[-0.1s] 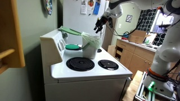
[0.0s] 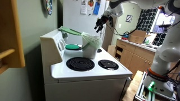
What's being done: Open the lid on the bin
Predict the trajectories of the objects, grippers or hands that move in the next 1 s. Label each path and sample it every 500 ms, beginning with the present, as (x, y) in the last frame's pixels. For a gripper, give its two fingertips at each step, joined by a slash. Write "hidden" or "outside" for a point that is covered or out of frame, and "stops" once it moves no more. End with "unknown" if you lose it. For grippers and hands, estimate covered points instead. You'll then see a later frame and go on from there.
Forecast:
gripper: (97, 33)/(95, 30) (100, 29)/(98, 26) (100, 29)/(98, 26)

